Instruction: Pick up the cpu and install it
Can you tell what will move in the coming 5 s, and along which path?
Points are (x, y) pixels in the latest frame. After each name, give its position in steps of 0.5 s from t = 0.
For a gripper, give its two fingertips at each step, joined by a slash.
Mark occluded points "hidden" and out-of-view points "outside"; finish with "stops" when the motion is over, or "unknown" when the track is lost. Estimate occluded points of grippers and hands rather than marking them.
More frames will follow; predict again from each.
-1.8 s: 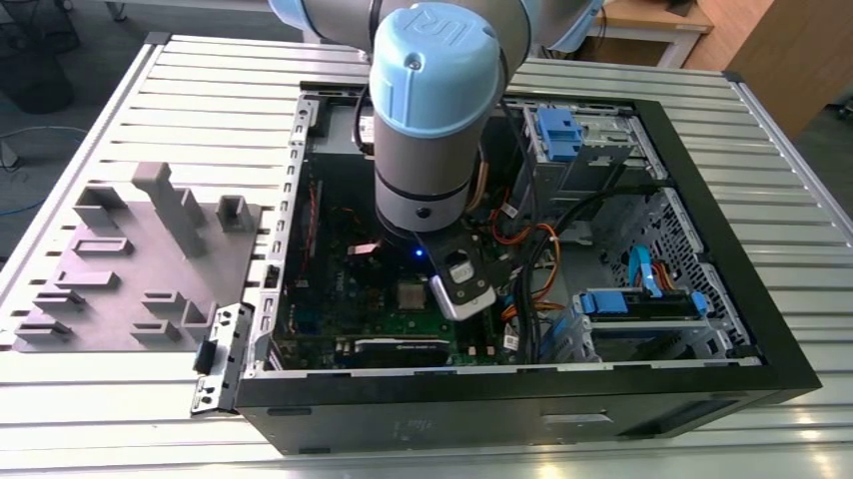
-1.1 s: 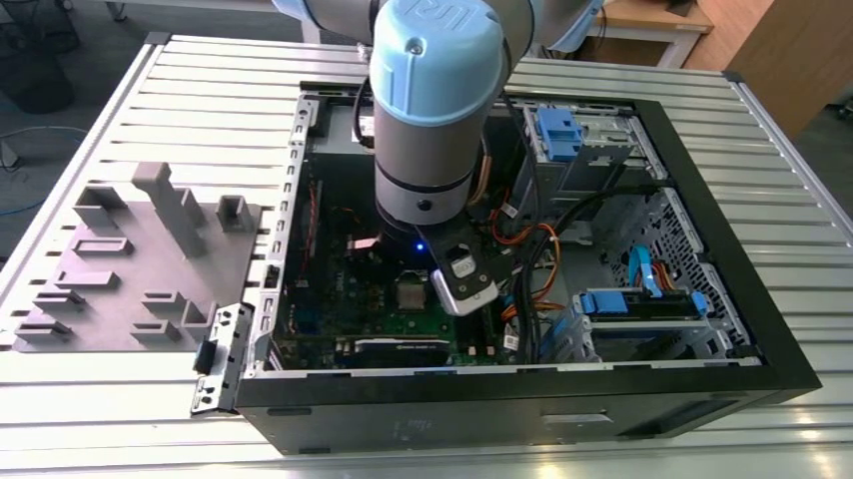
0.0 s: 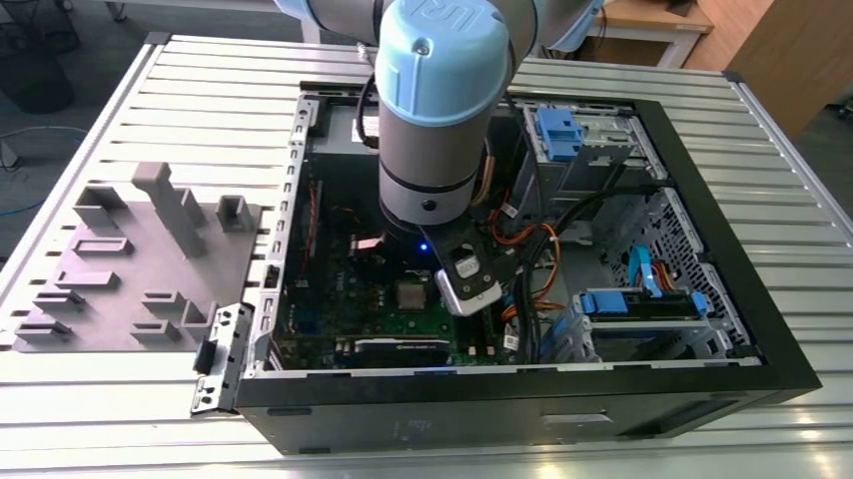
gripper: (441, 301)/(400, 301) (440, 301)/(400, 301) (437, 301)/(404, 302) (437, 300)/(404, 300) (437, 300)/(404, 300) (429, 300)/(412, 300) (421, 300)/(420, 300) stops

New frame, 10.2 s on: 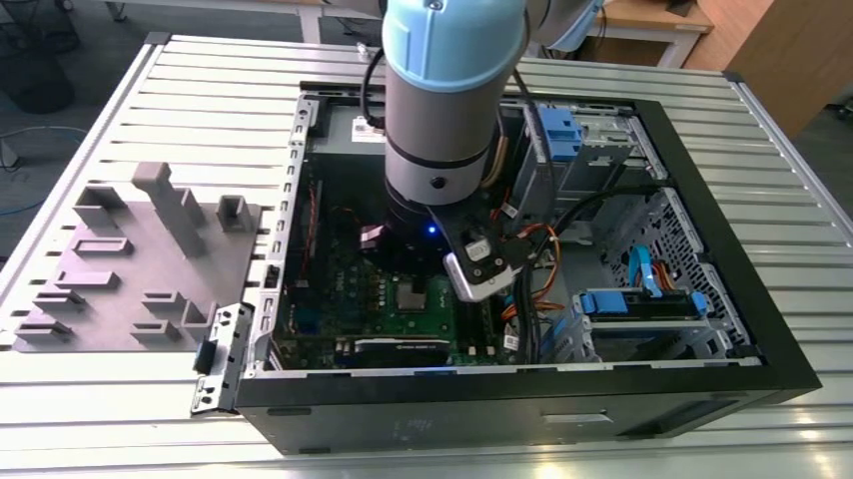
gripper: (425, 292)/(425, 292) (428, 292)/(427, 292) (428, 292)/(428, 292) (432, 292)/(431, 292) (436, 292)/(435, 292) (440, 292)/(440, 292) stops

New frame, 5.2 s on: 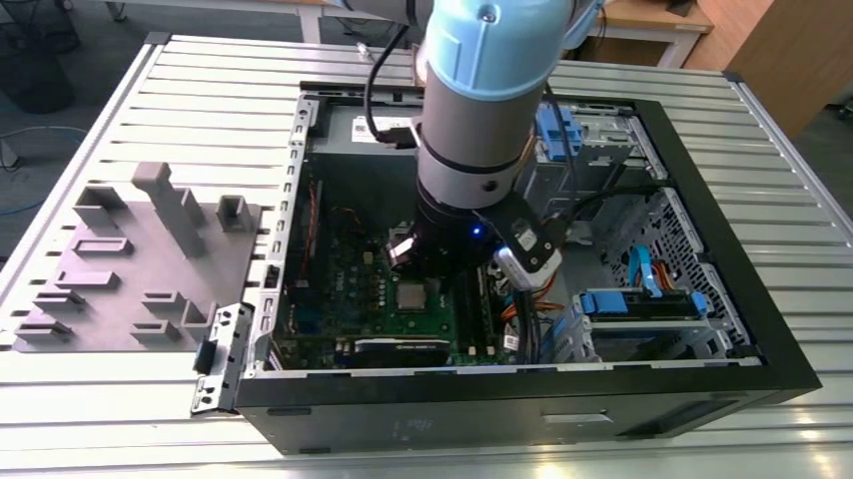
gripper: (448, 291)/(448, 291) (452, 289)/(451, 289) (452, 283)/(451, 283) (451, 277)/(451, 277) (451, 275)/(451, 275) (451, 275)/(450, 275) (451, 272)/(451, 272) (450, 266)/(450, 266) stops

